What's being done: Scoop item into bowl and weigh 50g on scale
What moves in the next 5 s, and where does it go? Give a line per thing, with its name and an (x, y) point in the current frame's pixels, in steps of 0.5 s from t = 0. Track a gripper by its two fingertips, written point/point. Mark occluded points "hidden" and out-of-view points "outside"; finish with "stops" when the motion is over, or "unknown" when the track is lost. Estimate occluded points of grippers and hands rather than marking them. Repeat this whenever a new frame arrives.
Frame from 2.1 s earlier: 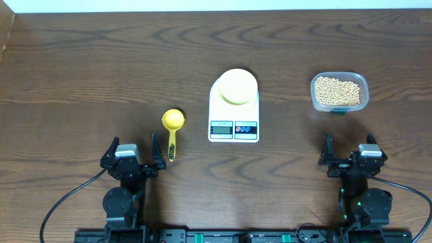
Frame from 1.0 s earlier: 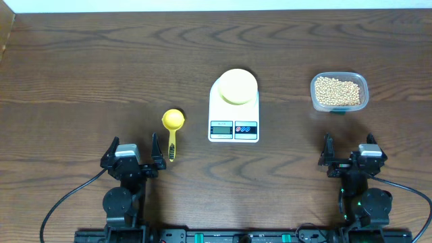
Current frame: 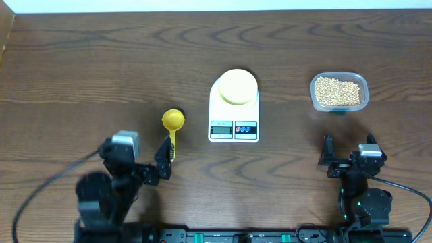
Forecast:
yellow measuring scoop: (173, 130) (173, 130) (173, 130) (173, 130) (174, 130) (175, 130) (176, 130) (180, 77) (169, 55) (184, 49) (200, 40)
robot's left gripper: (132, 132)/(169, 138) (152, 136)/(181, 133) (158, 147)/(183, 139) (166, 134)/(181, 131) (171, 139)/(183, 137) (176, 141)/(178, 140) (185, 137)/(186, 137) (189, 89)/(190, 89) (183, 67)/(183, 67) (195, 61)/(195, 61) (217, 51)/(218, 51)
robot's right gripper: (327, 134)/(366, 135) (327, 134)/(366, 135) (327, 134)/(366, 135) (327, 134)/(366, 135) (327, 134)/(366, 135) (327, 134)/(366, 135) (327, 134)/(366, 135) (327, 134)/(366, 135) (333, 127)/(372, 125) (332, 94)/(371, 90) (254, 82)/(260, 75)

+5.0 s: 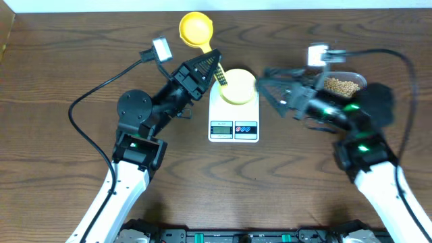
yellow measuring scoop: (200, 40) (194, 35) (203, 38) (204, 39) (206, 39) (207, 40) (211, 42) (221, 45) (231, 49) (229, 56) (217, 67)
robot's left gripper: (217, 51)/(218, 51) (213, 45)/(213, 45) (221, 49)/(222, 49) (224, 51)/(224, 50) (223, 49)/(223, 49) (227, 51)/(227, 51) (227, 51)/(227, 51) (223, 53)/(230, 49) (210, 59)/(222, 50) (189, 63)/(200, 49) (191, 61)/(198, 53)
robot's right gripper: (254, 82)/(260, 75) (226, 83)/(227, 86) (226, 78)/(225, 80) (228, 73)/(227, 76) (228, 73)/(227, 75) (228, 73)/(228, 74) (228, 73)/(228, 74) (232, 68)/(232, 68) (242, 70)/(242, 70) (239, 89)/(239, 89) (229, 99)/(229, 99)

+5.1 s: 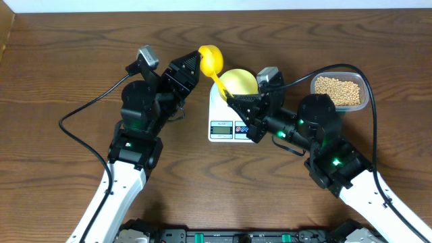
yellow measuring scoop: (215, 70) (211, 70) (212, 72) (214, 74) (215, 73) (215, 68) (215, 68) (218, 72) (222, 75) (224, 77) (225, 78)
robot's left gripper: (191, 61)/(198, 53) (200, 65)/(208, 58) (199, 64)/(206, 59) (199, 63)/(204, 60) (201, 62)/(203, 61) (201, 61)/(202, 61) (202, 62)/(202, 61) (213, 68)/(213, 67) (213, 68)/(214, 68) stops
robot's right gripper: (229, 99)/(229, 99) (229, 99)/(229, 99) (231, 100)/(231, 100) (234, 100)/(234, 100) (235, 101)/(235, 101) (228, 105)/(238, 95) (242, 94)/(257, 82) (240, 96)/(251, 85) (241, 98)/(247, 92) (241, 101)/(245, 97) (242, 100)/(244, 97)

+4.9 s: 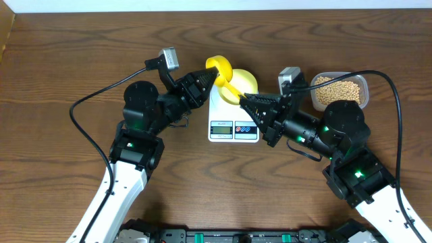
yellow measuring scoop: (225, 78) (225, 78) (228, 75) (236, 65) (304, 50) (344, 64) (339, 70) (341, 71) stops
robot's left gripper: (215, 70)/(216, 70) (216, 70)/(216, 70) (214, 70)/(218, 69) (208, 72)/(225, 67) (212, 77)/(231, 76) (177, 102)/(208, 98) (184, 121)/(216, 118) (199, 132)/(231, 129) (210, 125)/(240, 125) (211, 129)/(241, 130) (209, 125)/(238, 127)
robot's right gripper: (242, 100)/(244, 98) (242, 99)/(245, 96) (244, 97)/(244, 97) (256, 84)/(256, 84) (314, 67)/(314, 67) (355, 75)/(355, 75) (344, 76)/(344, 76) (351, 78)/(351, 78) stops

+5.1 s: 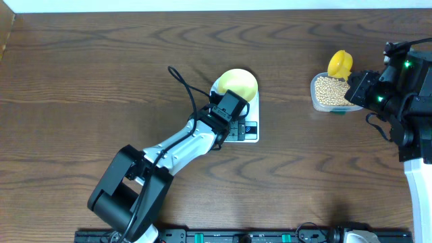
yellow measuring scoop: (344, 70) (343, 70) (343, 71) (343, 71) (345, 71) (354, 69) (368, 57) (382, 38) (392, 26) (381, 27) (370, 27)
robot's left gripper: (209, 127)/(238, 128) (209, 127)/(238, 128) (209, 128)/(238, 129) (201, 124)/(233, 124) (150, 135)/(181, 124) stops
robot's right gripper: (351, 77)/(351, 77) (351, 78)/(351, 78) (351, 78)/(351, 78) (351, 79)/(351, 79) (351, 78)/(351, 78) (357, 77)/(357, 77) (376, 64)/(376, 64) (385, 47)/(385, 47) (400, 41)/(400, 41) (404, 31)/(404, 31) (375, 38)/(375, 38)

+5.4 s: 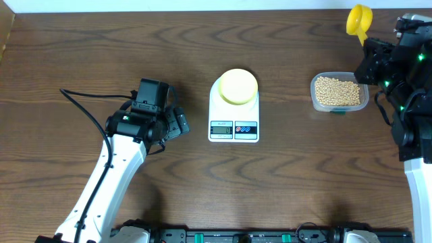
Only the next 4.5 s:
yellow measuring scoop: (361, 28) (357, 36) (353, 44) (351, 45) (356, 50) (364, 65) (360, 82) (350, 88) (345, 89) (339, 89)
robot's left gripper: (150, 132)/(181, 122) (182, 126)/(211, 136) (190, 117)/(218, 129) stops
robot's right gripper: (368, 43)/(368, 43) (364, 51)/(364, 51) (361, 58)/(361, 58) (359, 58)/(359, 58) (361, 61)/(361, 61) (366, 72)/(366, 72) (364, 86)/(364, 86) (358, 89)/(358, 89) (346, 91)/(346, 91) (348, 94)/(348, 94)

